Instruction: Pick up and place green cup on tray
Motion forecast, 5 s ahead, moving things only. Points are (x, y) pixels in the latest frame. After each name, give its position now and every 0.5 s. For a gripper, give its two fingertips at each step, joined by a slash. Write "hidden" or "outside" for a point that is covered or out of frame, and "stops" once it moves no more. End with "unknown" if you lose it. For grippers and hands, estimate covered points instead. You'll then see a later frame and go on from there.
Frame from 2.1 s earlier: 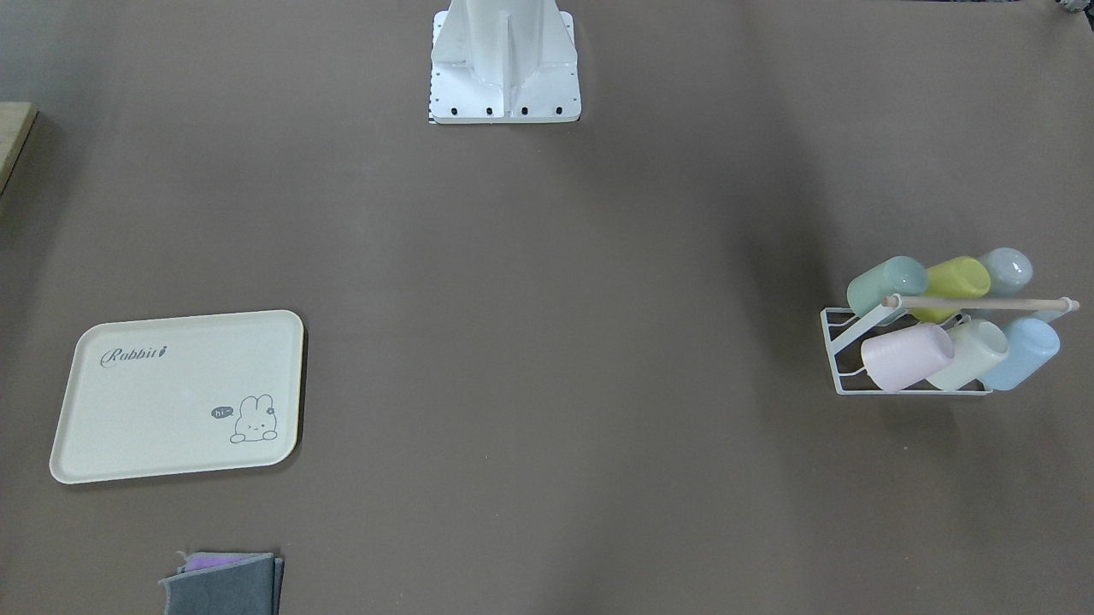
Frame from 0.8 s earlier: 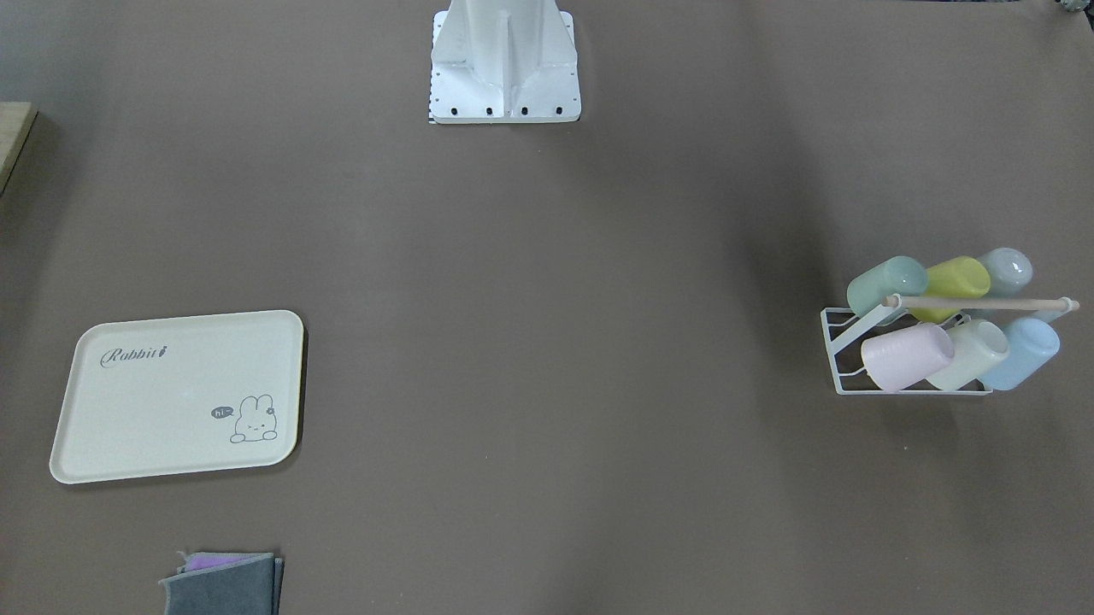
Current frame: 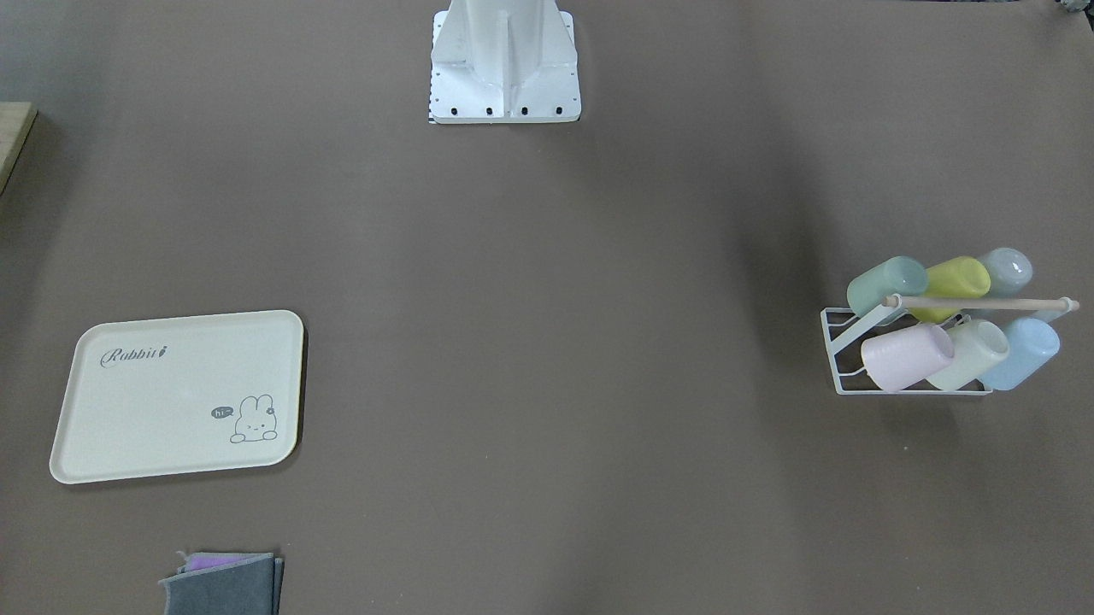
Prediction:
robot's left gripper: outside outside outside outside/(1052, 118) (1059, 154)/(996, 125) (976, 174)/(940, 145) (976, 183)/(948, 160) (962, 178)/(949, 164) (913, 167)/(925, 159) (897, 165)/(925, 160) (884, 173)/(918, 166)
robot's right gripper: outside outside outside (60, 383)/outside (72, 383)/(15, 388) (74, 386)/(30, 390) (92, 388)/(49, 393) (98, 388)/(58, 392) (97, 388)/(60, 392) (95, 389)/(64, 392) (83, 391)/(81, 392)

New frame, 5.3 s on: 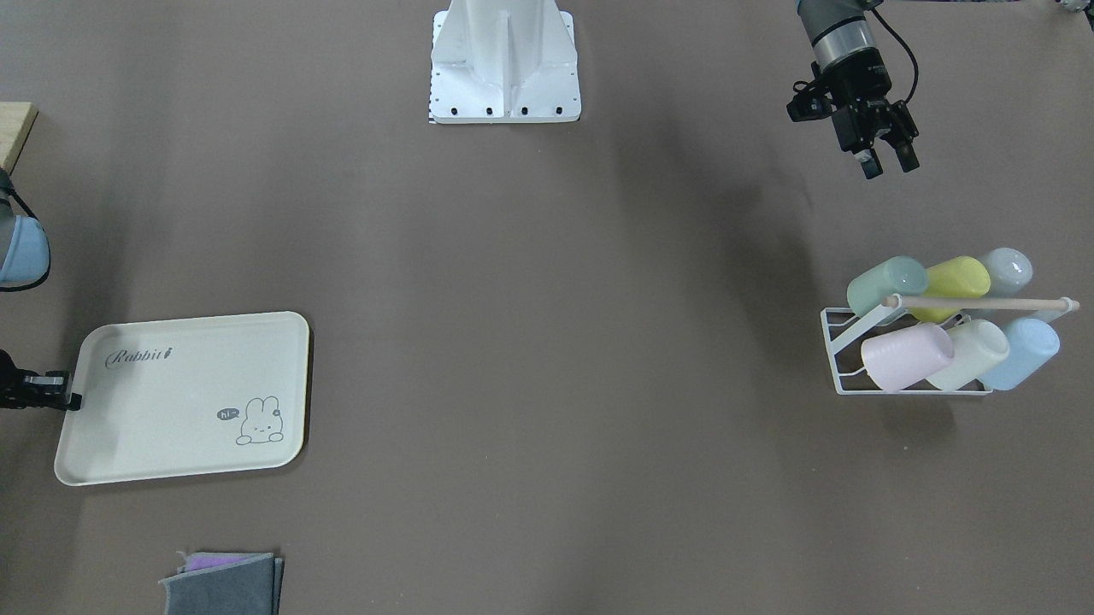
white rabbit tray: (185, 398) (237, 400) (294, 400) (423, 366) (536, 336) (529, 335) (522, 334) stops
robot's left gripper: (877, 178)/(912, 171) (858, 193)/(896, 186) (858, 215)/(898, 206) (862, 234)/(900, 224) (855, 240)/(897, 231) (861, 247)/(909, 234) (854, 264)/(903, 250) (855, 269)/(905, 254) (865, 271)/(914, 255) stops
robot's right gripper: (85, 392)/(83, 393) (114, 400)/(111, 400) (250, 392)/(248, 393) (385, 361)/(383, 361) (430, 336)/(428, 336) (430, 332)/(427, 333) (422, 333)/(419, 333) (417, 333)/(408, 335) (385, 352)/(331, 359) (207, 388)/(145, 397) outside

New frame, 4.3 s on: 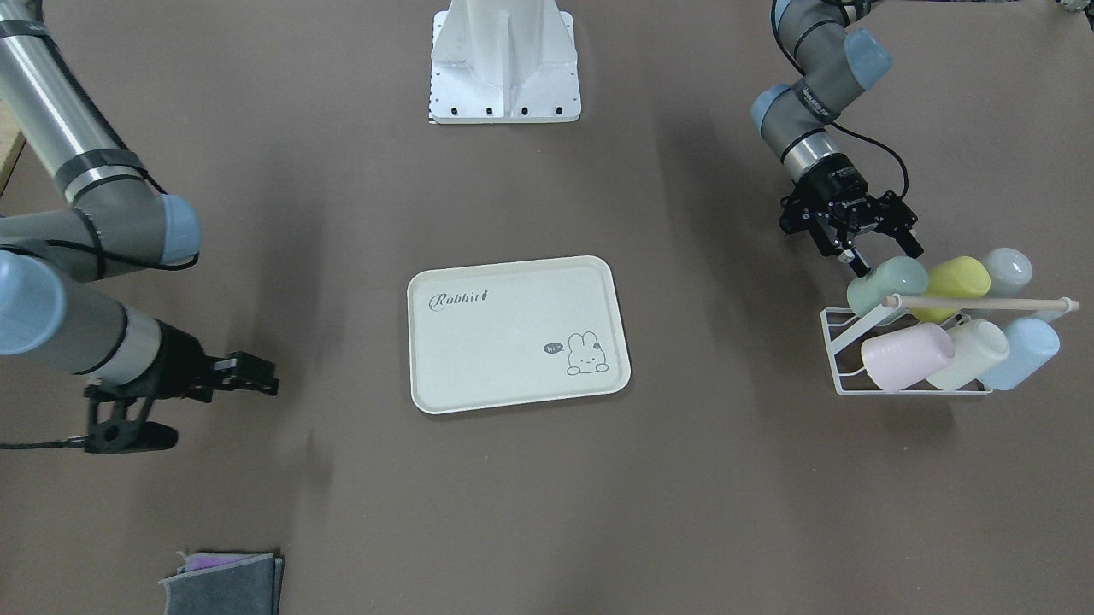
robot's left gripper: (868, 273)/(917, 256) (865, 276)/(915, 259) (876, 280)/(924, 262) (875, 287)/(924, 268) (873, 290)/(920, 271) (876, 291)/(916, 275) (876, 295)/(910, 281) (871, 295)/(906, 281) (870, 297)/(904, 283) (879, 301)/(912, 286) (881, 300)/(914, 286)
robot's right gripper: (287, 377)/(228, 383) (74, 390)/(5, 403) outside outside outside outside outside outside outside stops

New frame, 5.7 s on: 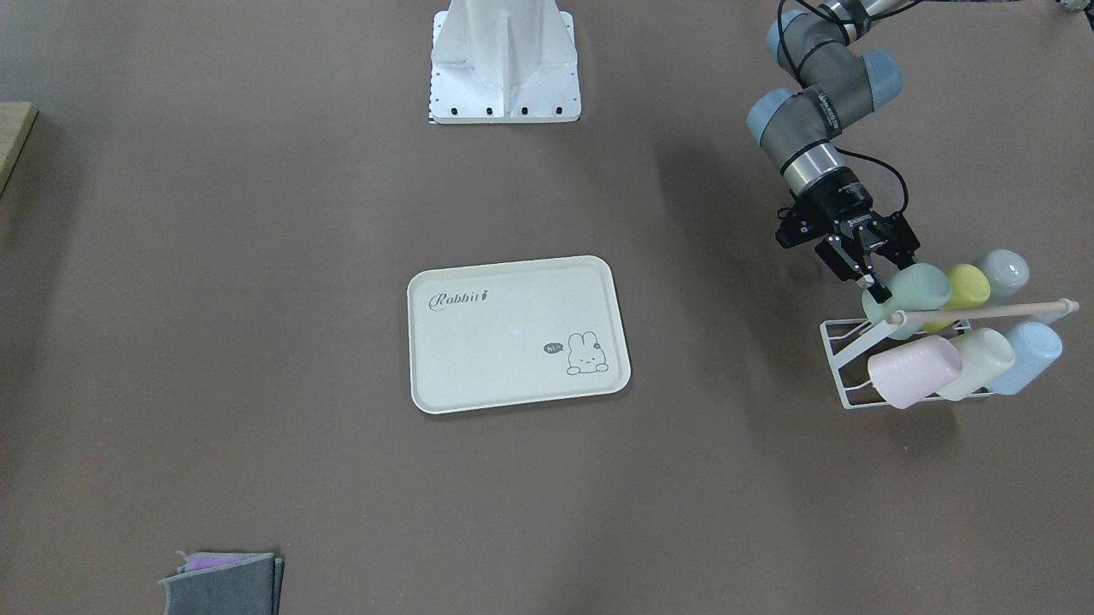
green cup: (906, 296) (911, 287) (917, 279) (926, 263) (930, 239) (897, 221) (803, 215) (728, 223) (665, 239) (604, 255) (562, 275)
robot's left gripper: (887, 299)/(919, 286) (890, 292)/(924, 280) (891, 283)/(928, 270) (904, 263)/(943, 250) (910, 234)/(945, 229) (892, 202)/(919, 209) (792, 192)/(813, 208) (731, 209)/(725, 221) (695, 229)/(668, 228) (619, 258)/(589, 249) (536, 275)/(506, 260)

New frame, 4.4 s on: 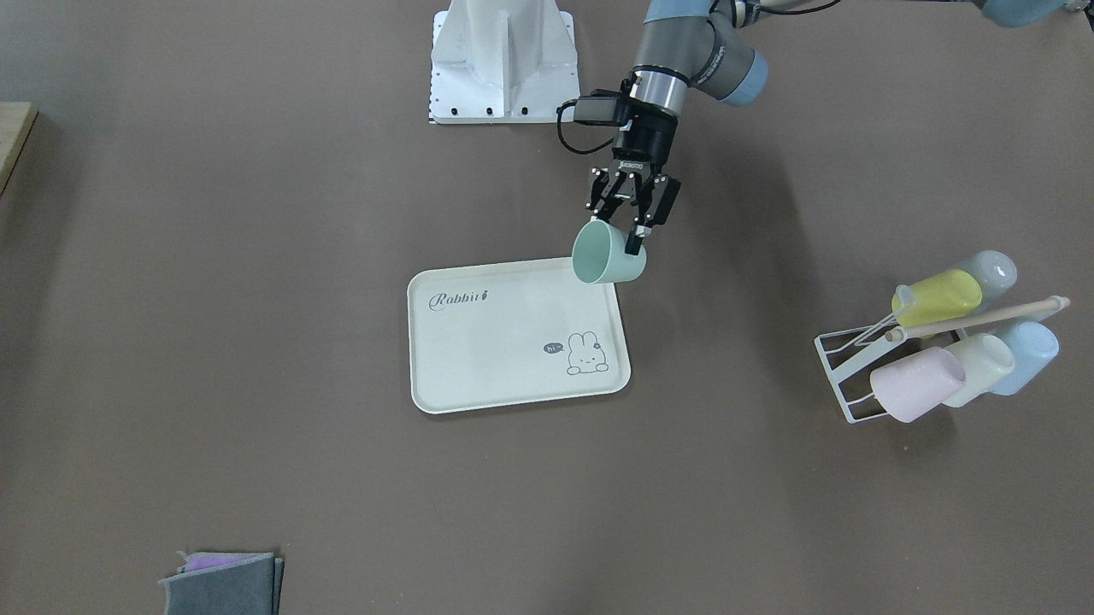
green cup: (609, 253) (567, 273) (525, 293) (506, 305) (508, 311) (511, 316) (516, 323) (522, 330) (524, 328) stops
robot's left gripper: (630, 253)/(600, 245) (542, 273)/(511, 258) (532, 303)/(500, 284) (535, 312)/(501, 288) (532, 314)/(499, 286) (534, 317)/(500, 289) (544, 327)/(510, 301) (550, 333)/(515, 309) (549, 335)/(514, 310) (547, 332)/(512, 307) (553, 329)/(507, 295)

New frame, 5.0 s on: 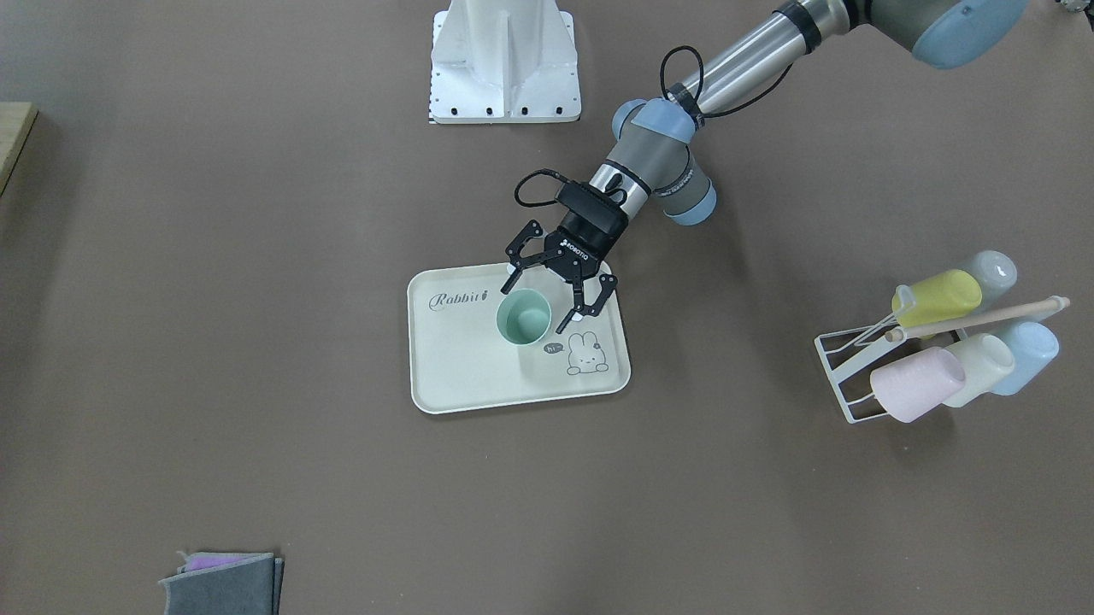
robot's left gripper: (553, 329)/(507, 295) (551, 319)/(502, 280) (535, 311)/(485, 269) (499, 311)/(443, 269) (492, 286)/(432, 245) (601, 295)/(537, 256) (748, 320)/(679, 289) (979, 347)/(892, 319) outside/(1077, 325) outside outside

